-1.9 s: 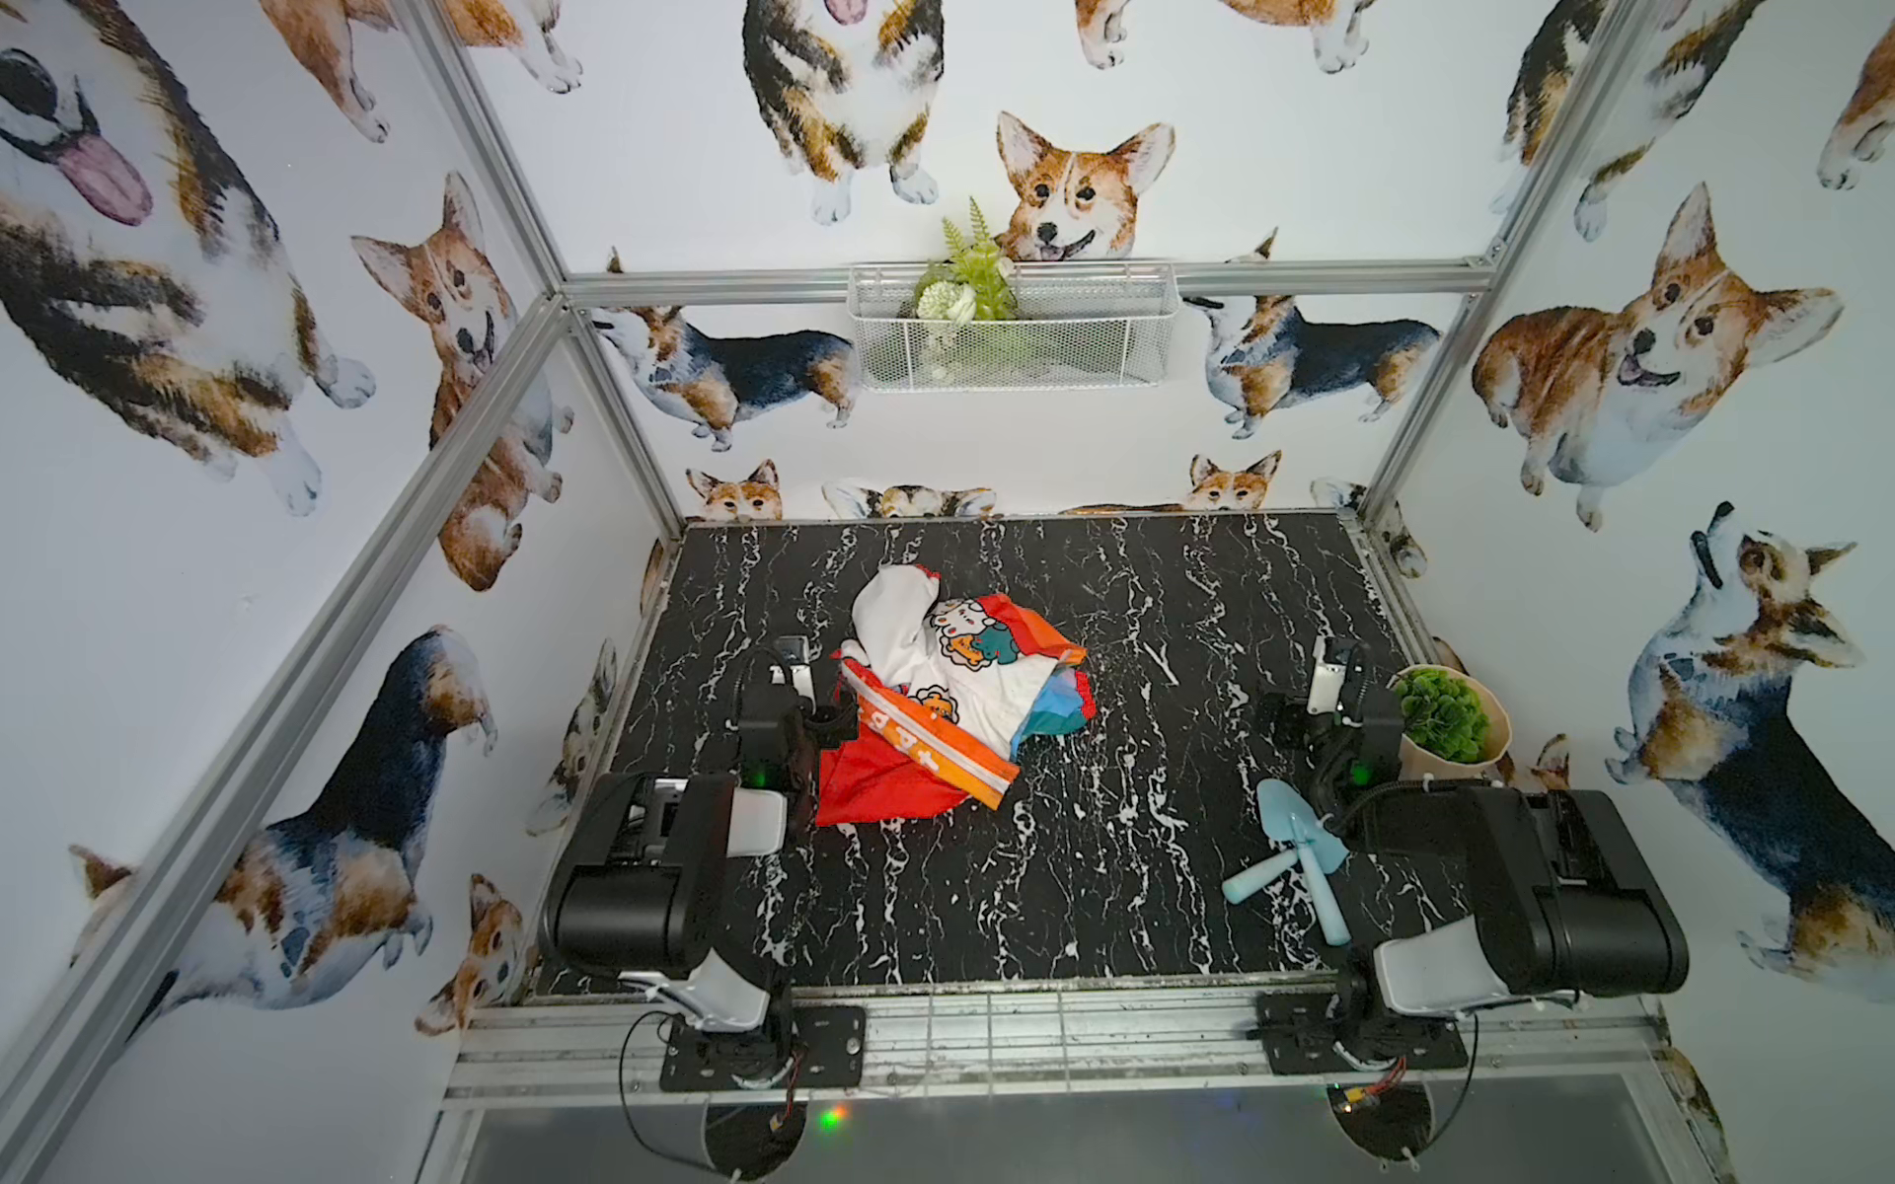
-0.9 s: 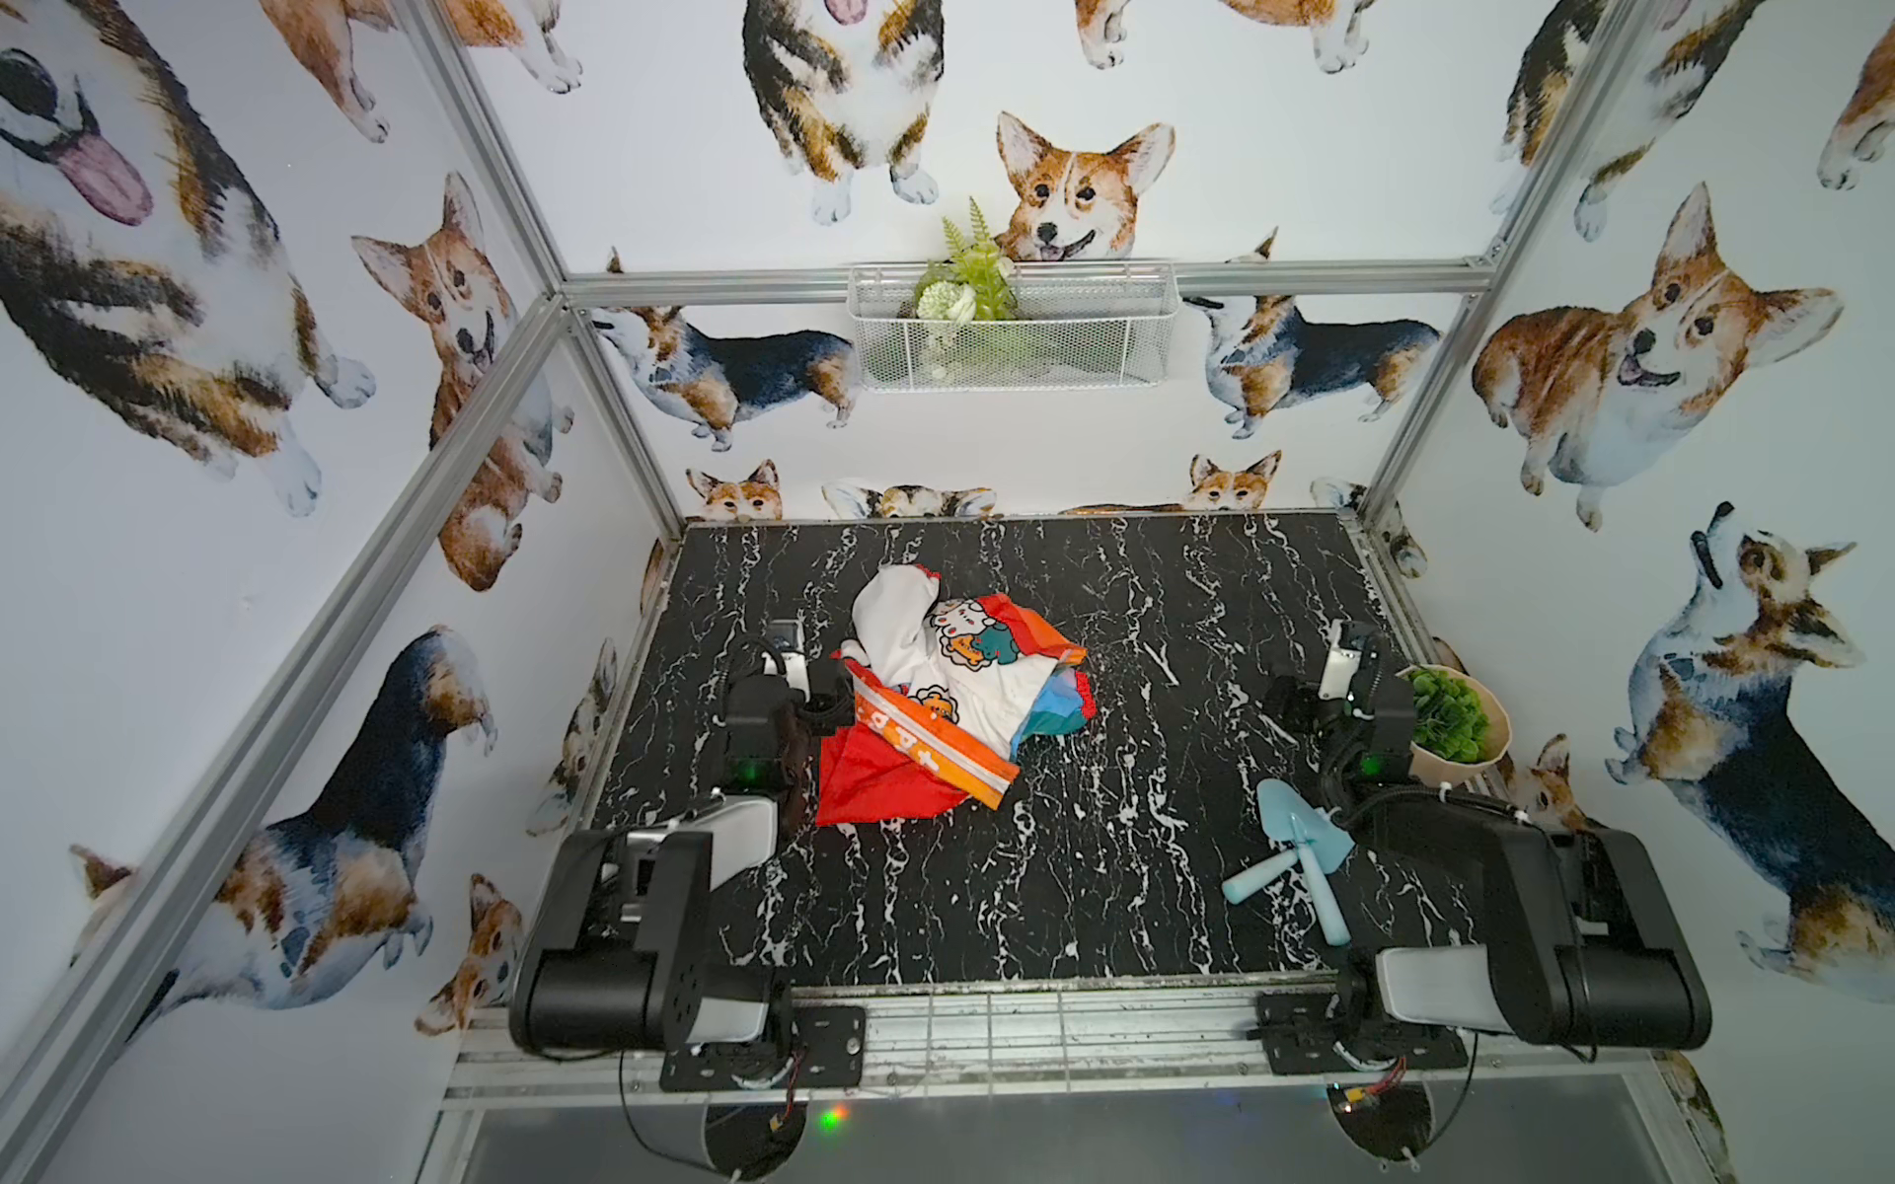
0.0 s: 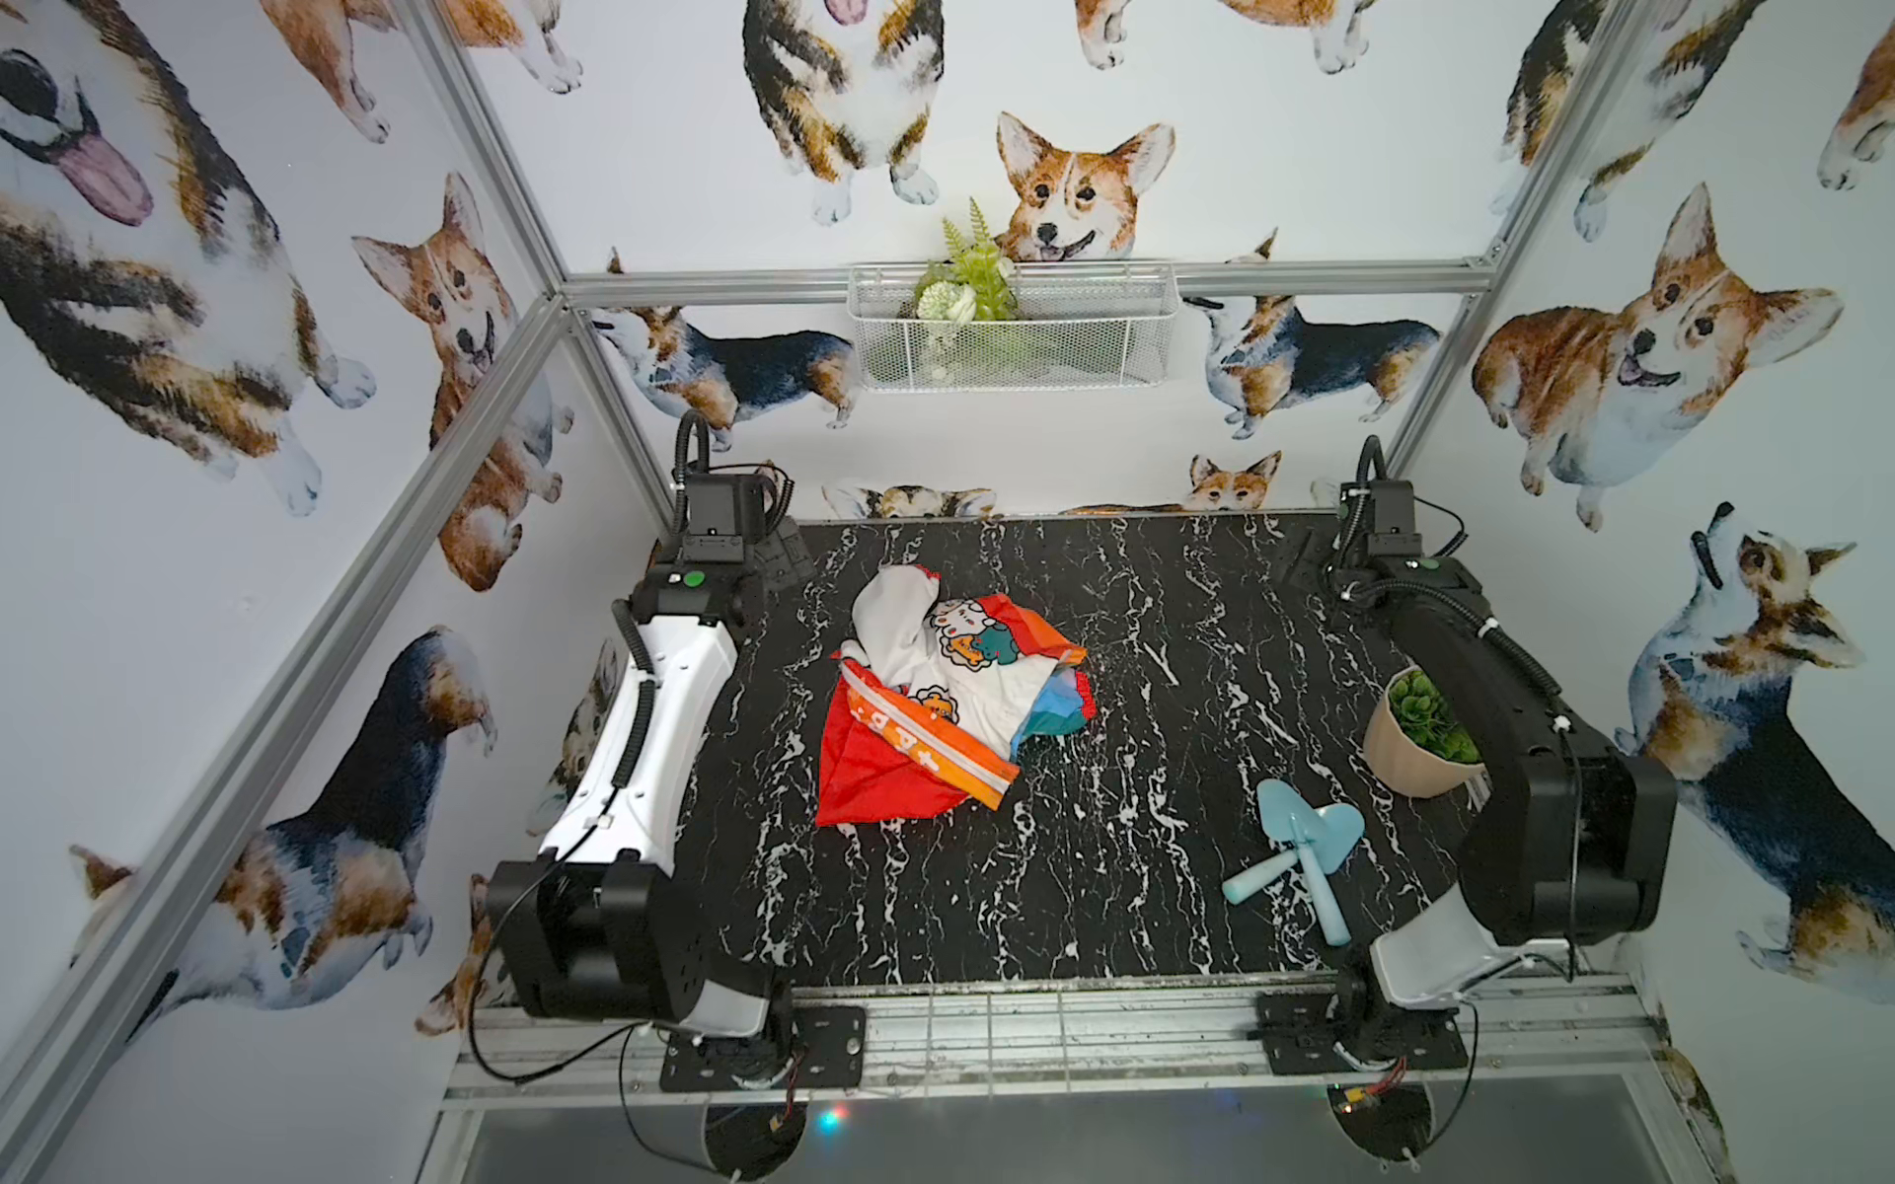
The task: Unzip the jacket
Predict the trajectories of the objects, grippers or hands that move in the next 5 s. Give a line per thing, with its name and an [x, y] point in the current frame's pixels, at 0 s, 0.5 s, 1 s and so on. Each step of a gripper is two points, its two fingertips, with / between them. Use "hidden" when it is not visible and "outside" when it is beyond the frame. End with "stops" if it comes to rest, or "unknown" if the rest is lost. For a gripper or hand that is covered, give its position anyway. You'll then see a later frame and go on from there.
rainbow hooded jacket: [944, 696] [944, 696] [944, 696] [944, 696] [944, 696] [944, 696] [944, 696] [944, 696] [943, 694] [981, 691] [1010, 691]
robot's left gripper: [701, 579]/[779, 546] [687, 651]/[747, 597] [786, 671]/[846, 621] [797, 714]/[852, 658] [783, 797]/[824, 741] [787, 811]/[827, 754] [785, 817]/[826, 760] [787, 812]/[829, 755] [786, 812]/[828, 754] [813, 793]/[857, 741] [874, 827]/[920, 781]
robot's right gripper: [1287, 554]/[1355, 585] [1326, 586]/[1369, 646] [1123, 629]/[1177, 651] [1002, 681]/[1044, 693] [948, 758]/[999, 747] [975, 790]/[1009, 779] [987, 755]/[1021, 744] [974, 775]/[1012, 766] [980, 718]/[981, 718] [1104, 622]/[1104, 622] [1141, 629]/[1141, 629]

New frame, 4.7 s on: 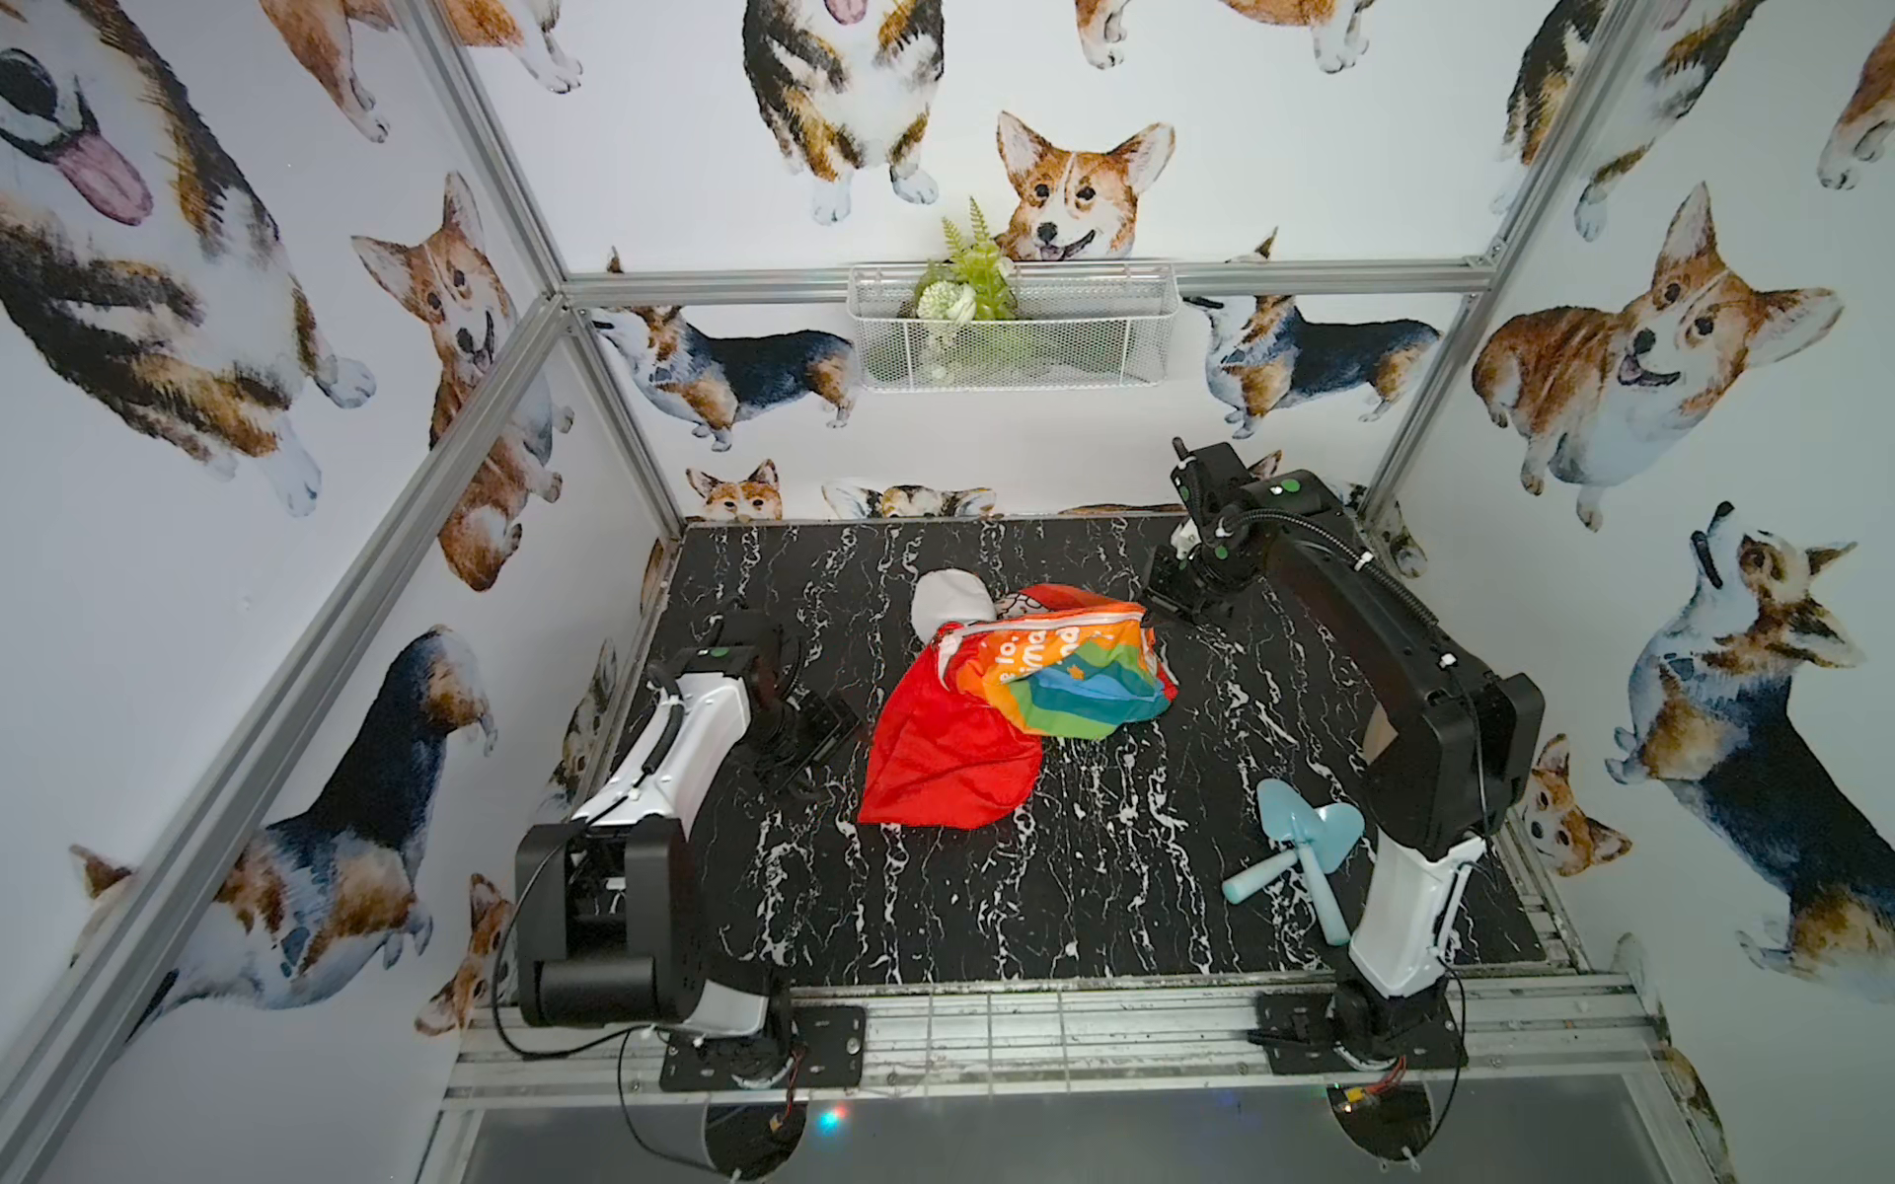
robot's left gripper: [824, 795]/[870, 745] [905, 839]/[952, 796] [970, 835]/[1025, 791] [974, 815]/[1012, 789] [939, 758]/[941, 757] [788, 605]/[790, 604] [834, 534]/[836, 533] [888, 478]/[890, 477] [986, 479]/[987, 478] [1056, 550]/[1057, 551] [1056, 576]/[1057, 578]
robot's right gripper: [1142, 624]/[1142, 624] [1144, 637]/[1145, 637] [1152, 644]/[1152, 644] [1158, 649]/[1158, 649] [1174, 665]/[1174, 665] [1210, 781]/[1211, 781] [1170, 705]/[1218, 720] [1065, 544]/[1110, 566] [1054, 468]/[1087, 486] [1061, 496]/[1090, 506] [1076, 532]/[1095, 548]

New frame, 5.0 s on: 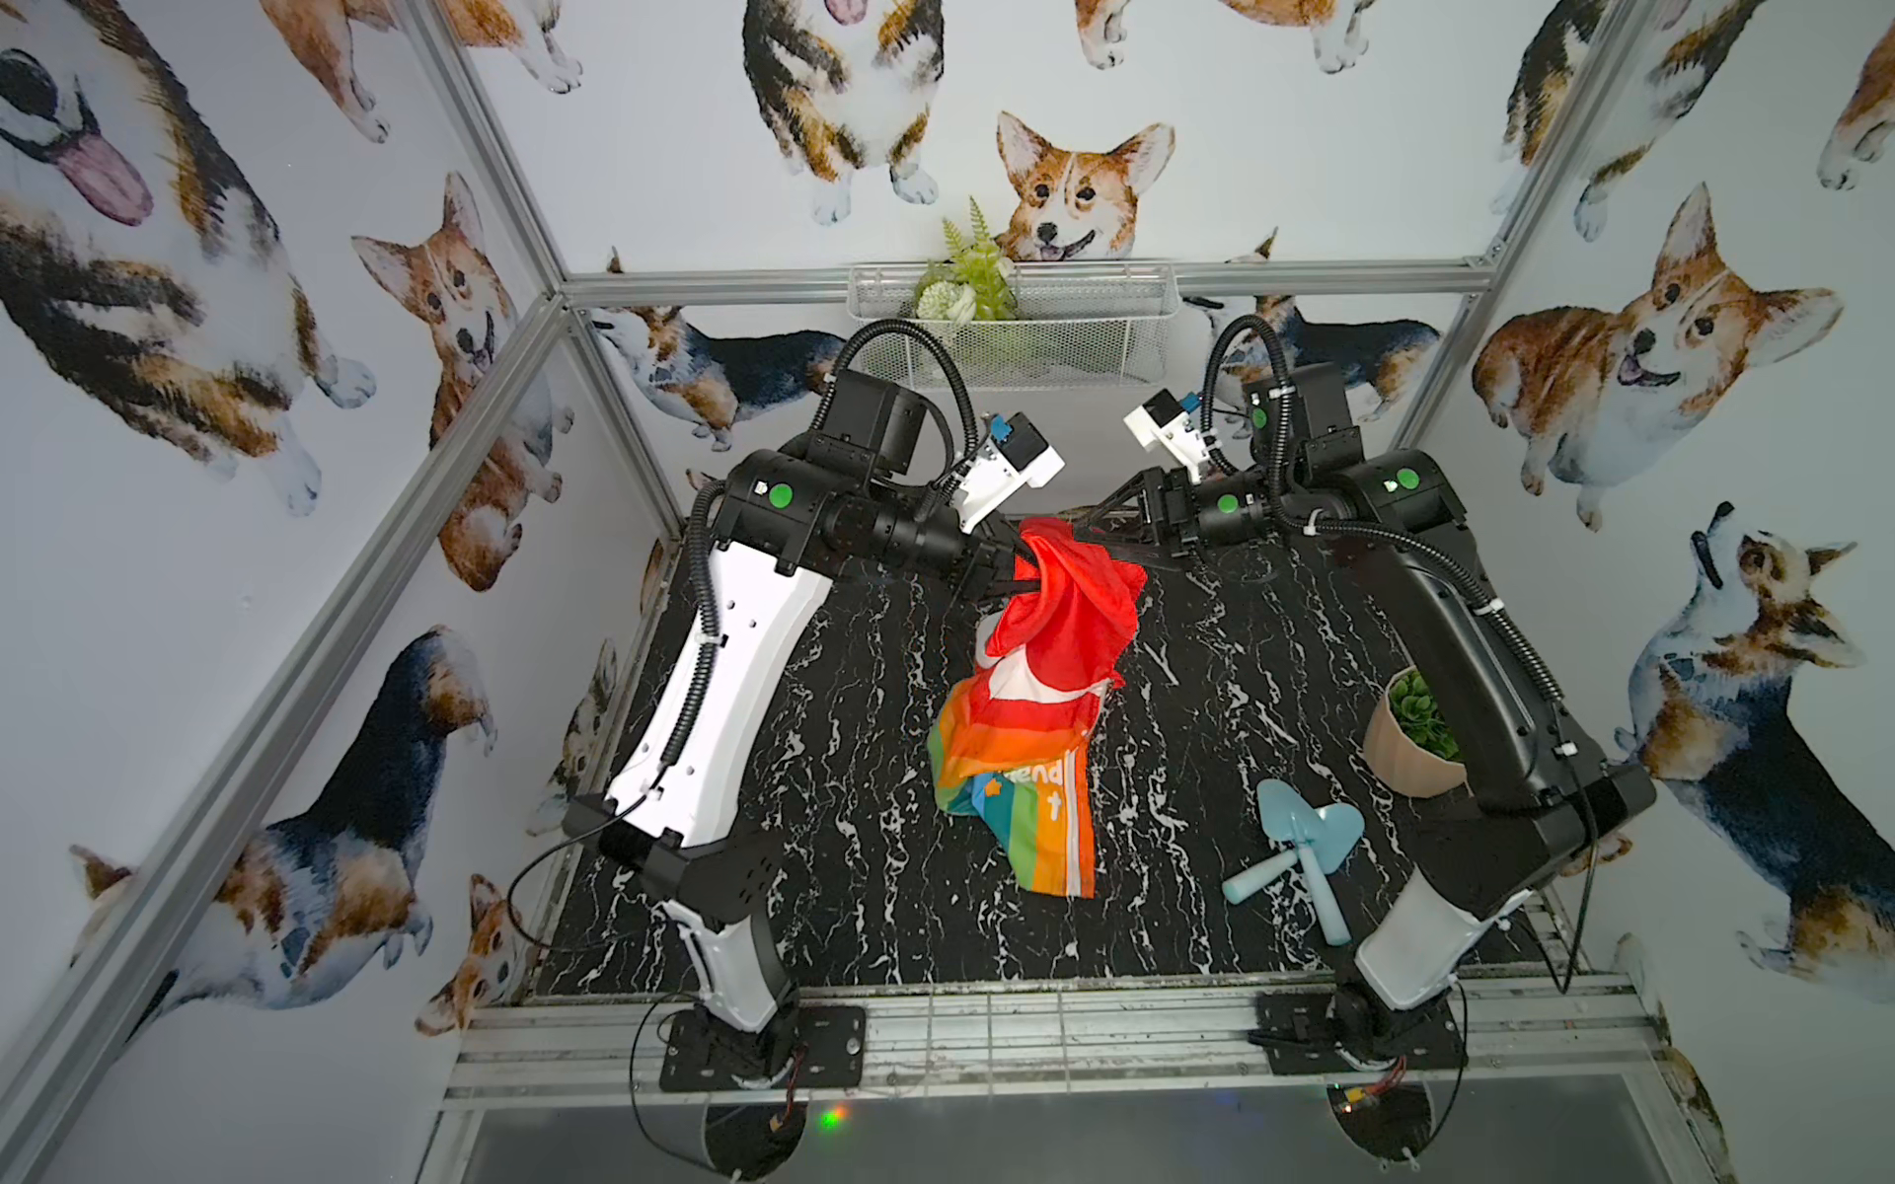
rainbow hooded jacket: [1036, 704] [1051, 690] [1066, 675] [1080, 678] [1094, 694] [1108, 710] [1108, 718] stops
robot's left gripper: [1056, 576]/[1057, 578] [1047, 558]/[1048, 559] [984, 520]/[1029, 540] [911, 627]/[980, 617] [942, 737]/[996, 713] [988, 717]/[1000, 711] [990, 608]/[990, 608] [967, 681]/[1040, 668] [924, 676]/[958, 658] [933, 665]/[963, 652] [948, 697]/[981, 687]
robot's right gripper: [1076, 532]/[1095, 548] [1067, 552]/[1073, 562] [1088, 502]/[1088, 502] [1228, 555]/[1229, 556] [1245, 594]/[1245, 594] [1241, 596]/[1242, 596] [1245, 598]/[1246, 598] [1258, 630]/[1259, 630] [1256, 643]/[1257, 643] stops

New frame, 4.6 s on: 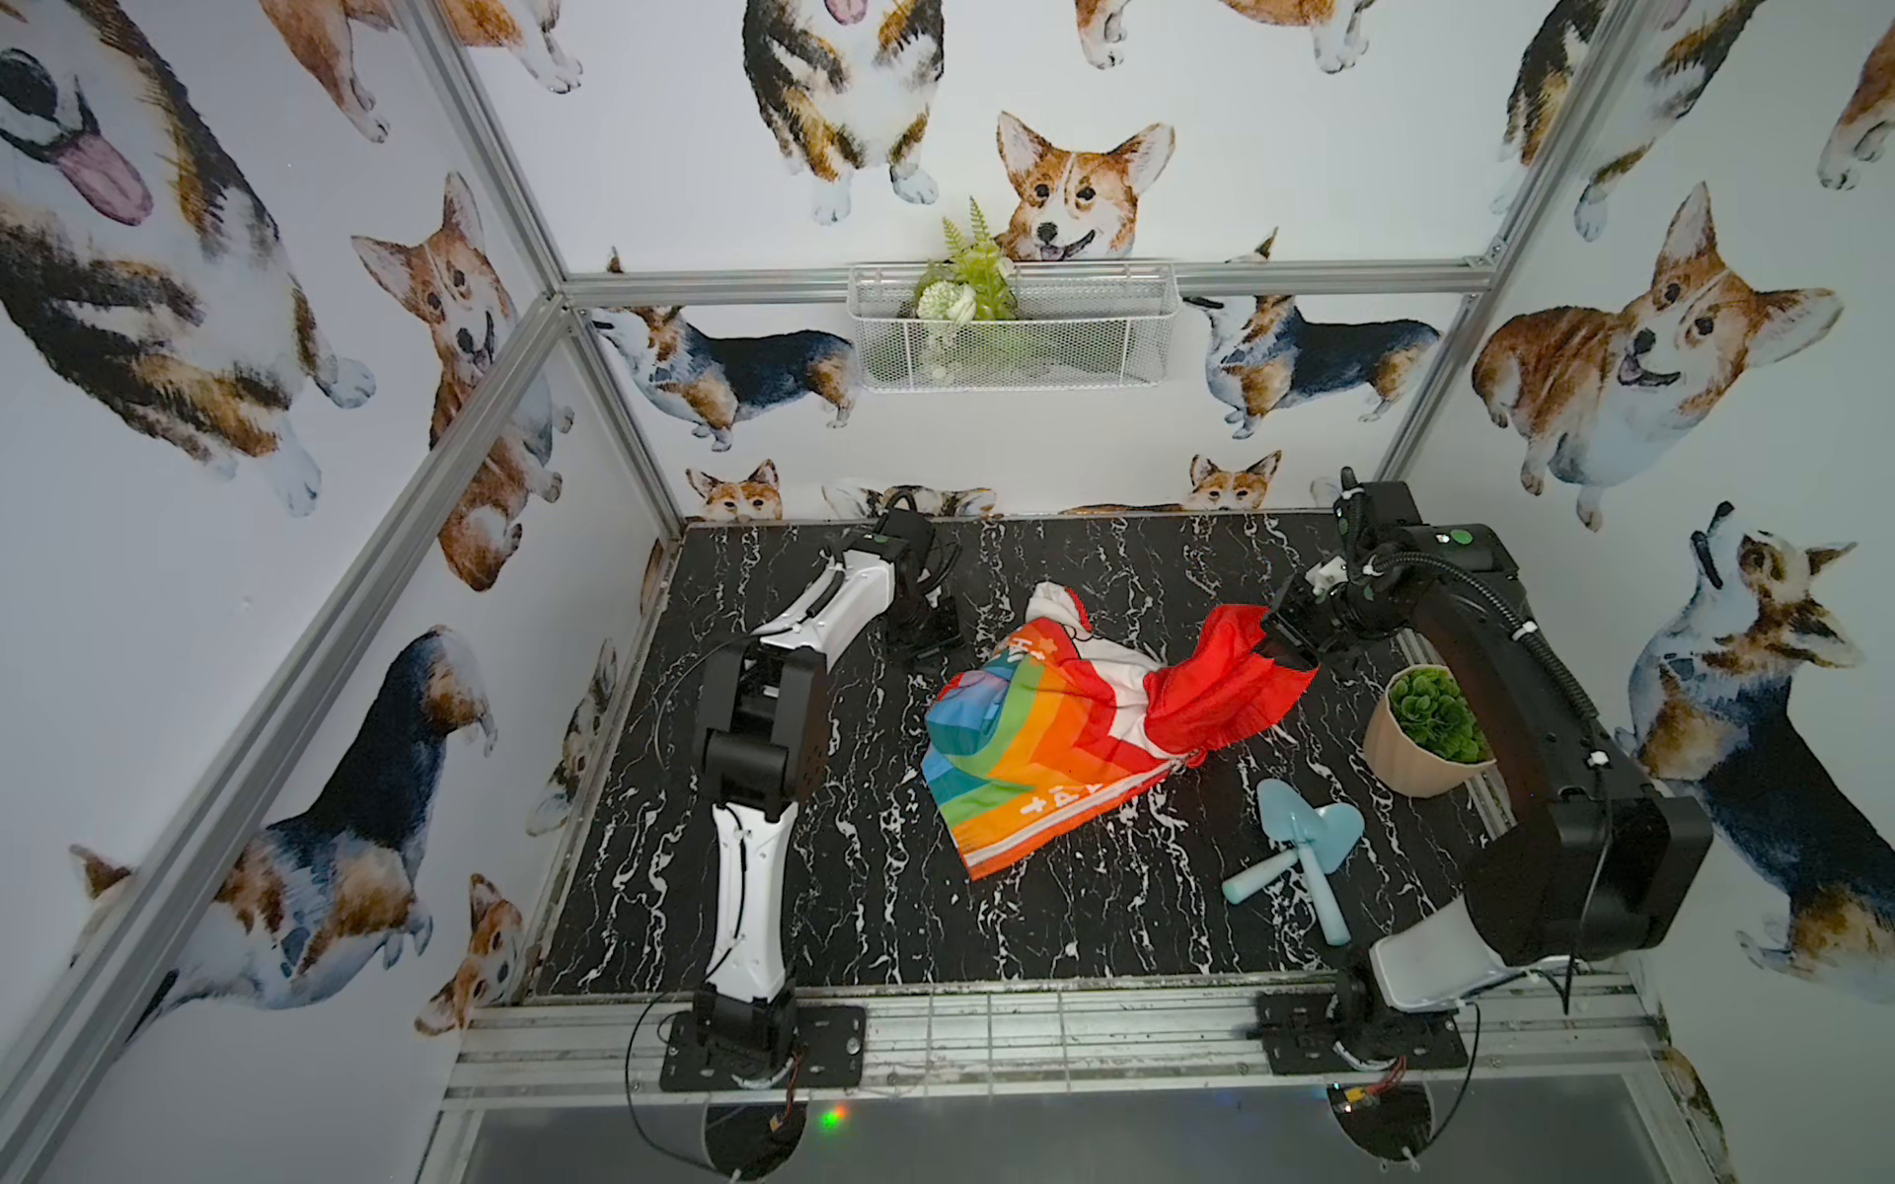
rainbow hooded jacket: [1095, 722] [1094, 722] [1093, 722] [1081, 696] [1081, 630] [1125, 598] [1090, 758] [1040, 736] [991, 713] [971, 704] [971, 704]
robot's left gripper: [941, 672]/[972, 659] [950, 699]/[977, 691] [954, 670]/[956, 670] [898, 584]/[899, 584] [868, 519]/[869, 518] [778, 503]/[780, 501] [734, 577]/[736, 576] [743, 576]/[761, 559] [748, 576]/[817, 539] [908, 689]/[977, 673] [944, 705]/[1007, 686]
robot's right gripper: [1253, 652]/[1253, 653] [1252, 655]/[1253, 655] [1253, 654]/[1254, 654] [1261, 608]/[1262, 608] [1280, 493]/[1280, 493] [1364, 492]/[1365, 492] [1350, 544]/[1350, 544] [1100, 509]/[1105, 516] [1158, 537]/[1198, 568] [1238, 735]/[1297, 771] [1208, 775]/[1248, 805]

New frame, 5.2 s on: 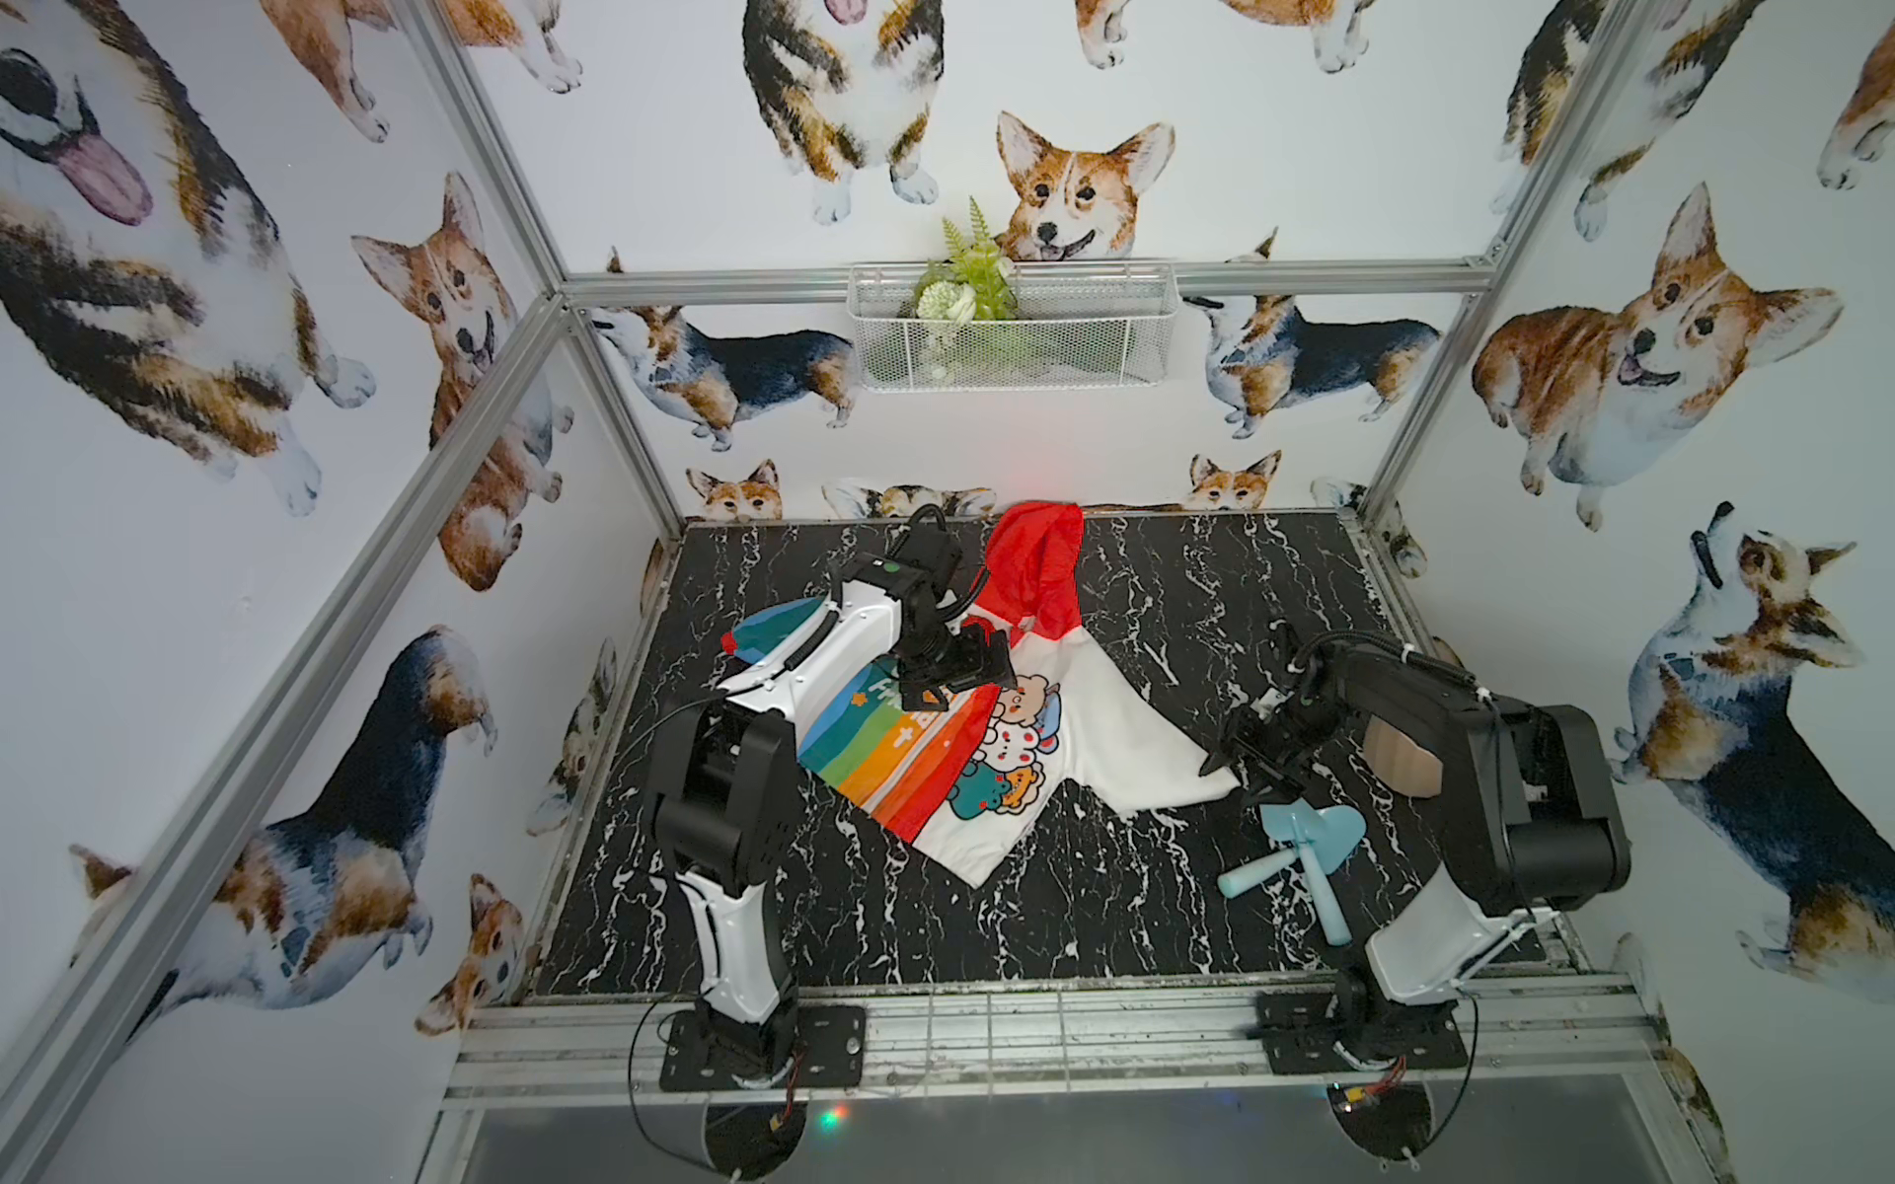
rainbow hooded jacket: [971, 704] [1008, 723] [1044, 742] [1051, 746] [1051, 746] [1039, 743] [1003, 736] [990, 734] stops
robot's left gripper: [950, 706]/[1014, 685] [933, 705]/[995, 680] [910, 703]/[974, 675] [827, 663]/[884, 624] [802, 662]/[848, 626] [828, 642]/[828, 642] [759, 596]/[759, 596] [746, 606]/[747, 605] stops
robot's right gripper: [1202, 771]/[1239, 798] [1231, 722]/[1232, 723] [1227, 738]/[1255, 752] [1245, 688]/[1298, 719] [1253, 698]/[1308, 733] [1258, 716]/[1314, 753] [1244, 742]/[1275, 763] [1191, 721]/[1227, 740] [1176, 702]/[1212, 712] [1162, 709]/[1195, 716] [1157, 715]/[1166, 718]

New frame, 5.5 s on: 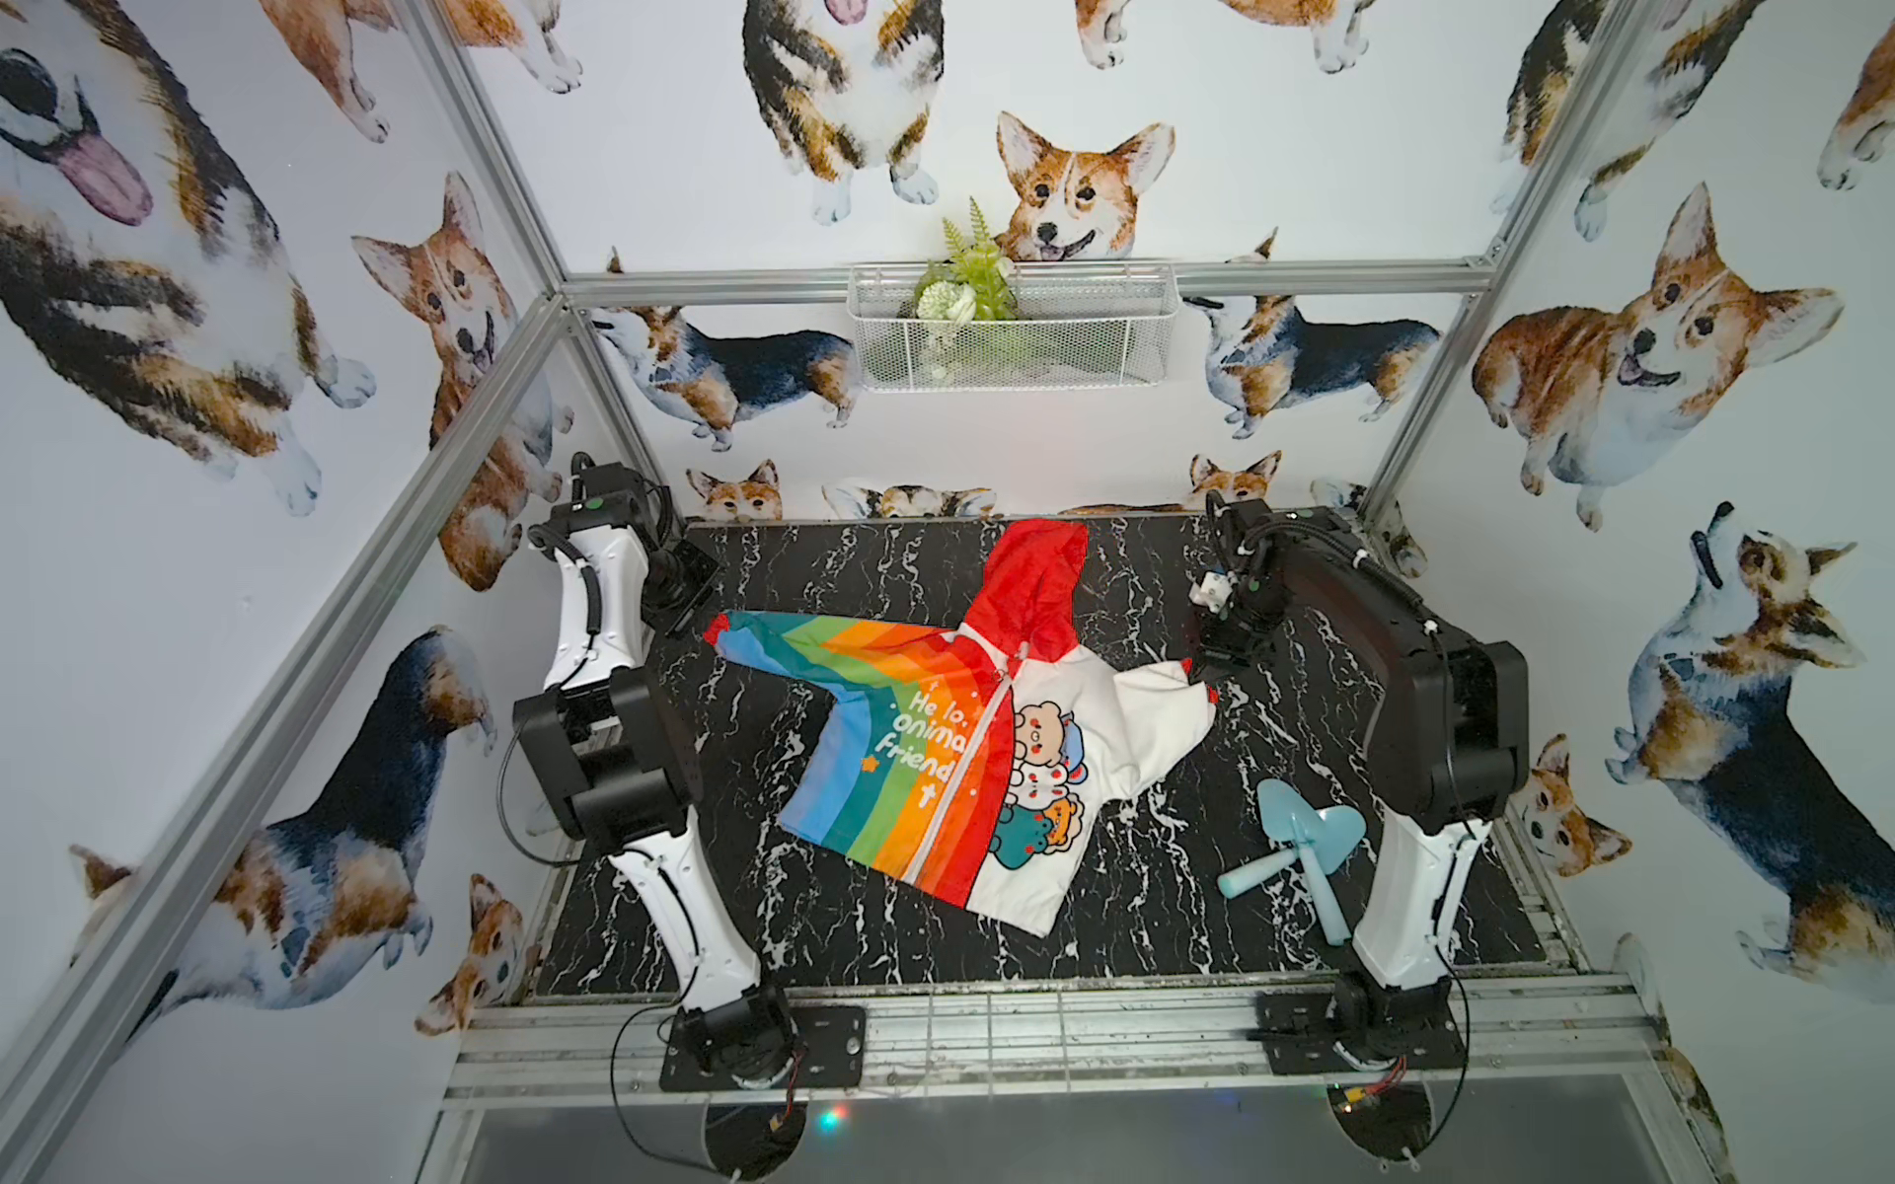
robot's left gripper: [719, 611]/[720, 611] [693, 639]/[693, 638] [692, 682]/[715, 648] [643, 685]/[700, 627] [836, 696]/[869, 679] [773, 711]/[817, 676] [770, 700]/[806, 659] [779, 705]/[798, 682] [791, 696]/[792, 695] [764, 664]/[764, 664] [721, 671]/[765, 621]
robot's right gripper: [1192, 680]/[1193, 680] [1294, 667]/[1295, 667] [1293, 676]/[1298, 677] [1234, 636]/[1279, 646] [1113, 684]/[1117, 685] [1100, 717]/[1101, 717] [1101, 720]/[1101, 720] [1103, 727]/[1103, 727] [1110, 742]/[1110, 742] [1130, 757]/[1130, 757] [1124, 719]/[1131, 720]

